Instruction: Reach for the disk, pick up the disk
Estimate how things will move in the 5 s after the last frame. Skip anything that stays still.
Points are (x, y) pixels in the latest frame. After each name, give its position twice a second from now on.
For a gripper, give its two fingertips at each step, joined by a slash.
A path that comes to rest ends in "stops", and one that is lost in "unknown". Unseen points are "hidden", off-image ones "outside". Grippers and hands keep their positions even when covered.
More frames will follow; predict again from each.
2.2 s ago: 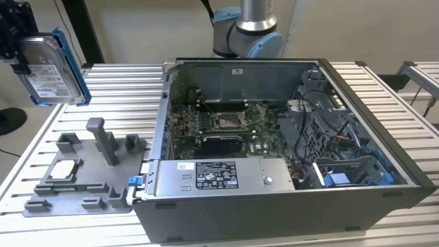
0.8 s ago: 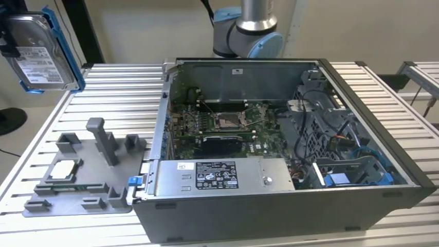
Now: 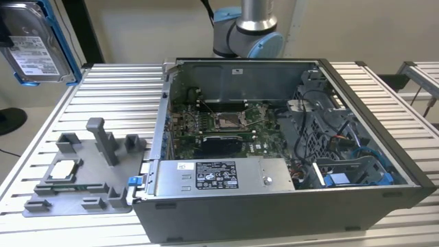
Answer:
hard disk in blue caddy: (32, 43) (29, 38) (27, 32) (24, 26) (21, 20) (19, 16) (20, 16) (24, 16) (30, 16) (36, 16) (43, 16)
black robot gripper: (5, 47)/(13, 42) (3, 40)/(10, 36) (1, 34)/(7, 30) outside outside outside outside outside (1, 16)/(8, 12) (8, 16)/(15, 12) (14, 16)/(22, 12)

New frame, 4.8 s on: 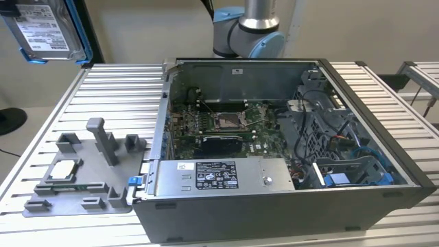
hard disk in blue caddy: (40, 16) (47, 16) (51, 16) (56, 16) (63, 16) (70, 16) (77, 16) (83, 16) (90, 16) (97, 16) (105, 16)
black robot gripper: (12, 16)/(19, 12) (18, 16)/(26, 12) (23, 16)/(30, 12) (27, 16)/(34, 12) (36, 16)/(43, 12) (44, 16)/(50, 12) (51, 16)/(57, 12) (58, 16)/(64, 12) (65, 17)/(71, 13) (74, 17)/(79, 13) (82, 17)/(87, 13)

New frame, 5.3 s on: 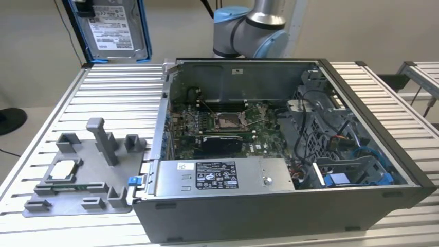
hard disk in blue caddy: (109, 16) (117, 16) (124, 16) (130, 16) (139, 16) (147, 16) (156, 16) (164, 16) (172, 16) (180, 16) (189, 16)
black robot gripper: (86, 17)/(91, 13) (95, 17)/(100, 13) (102, 17)/(107, 13) (109, 17)/(113, 13) (118, 17)/(122, 13) (127, 18)/(131, 13) (136, 18)/(139, 14) (144, 18)/(148, 14) (153, 18)/(156, 14) (161, 18)/(164, 14) (170, 18)/(172, 14)

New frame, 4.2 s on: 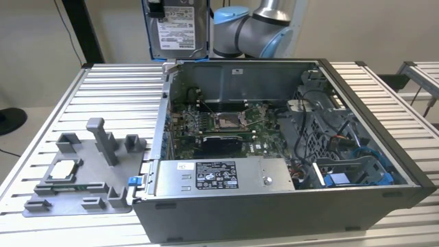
hard disk in blue caddy: (176, 16) (184, 16) (192, 16) (200, 16) (208, 16) (216, 16) (224, 16) (232, 16) (240, 16) (246, 16) (251, 16)
black robot gripper: (156, 18)/(159, 14) (165, 18)/(167, 14) (173, 18)/(175, 14) (182, 18)/(183, 14) (190, 18)/(192, 14) (198, 18)/(200, 14) (207, 18)/(208, 14) (215, 18)/(216, 14) (224, 18)/(224, 14) (229, 18)/(229, 14) (235, 18)/(235, 14)

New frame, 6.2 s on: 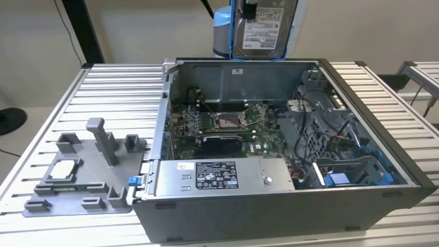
hard disk in blue caddy: (265, 16) (272, 16) (279, 16) (287, 16) (294, 16) (303, 16) (311, 16) (319, 16) (325, 16) (329, 16) (330, 16)
black robot gripper: (248, 19)/(248, 14) (256, 19)/(255, 15) (264, 19)/(263, 15) (272, 19)/(270, 15) (280, 19)/(278, 15) (288, 19)/(286, 15) (297, 19)/(294, 15) (305, 19)/(302, 15) (312, 20)/(308, 16) (316, 20)/(313, 16) (317, 20)/(314, 16)

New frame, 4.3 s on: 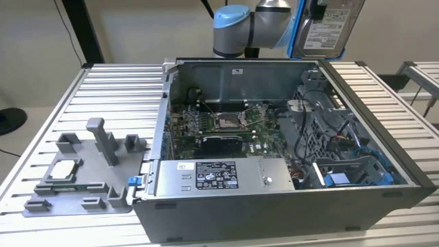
hard disk in blue caddy: (329, 16) (330, 16) (331, 16) (331, 16) (332, 18) (334, 20) (337, 23) (341, 26) (345, 30) (350, 34) (354, 38)
black robot gripper: (316, 20)/(312, 16) (317, 20)/(313, 16) (318, 20)/(314, 16) (318, 20)/(314, 16) (319, 21)/(315, 17) (321, 23)/(317, 19) (323, 27)/(319, 23) (327, 30)/(322, 26) (330, 34)/(326, 30) (334, 39)/(329, 34) (338, 43)/(333, 38)

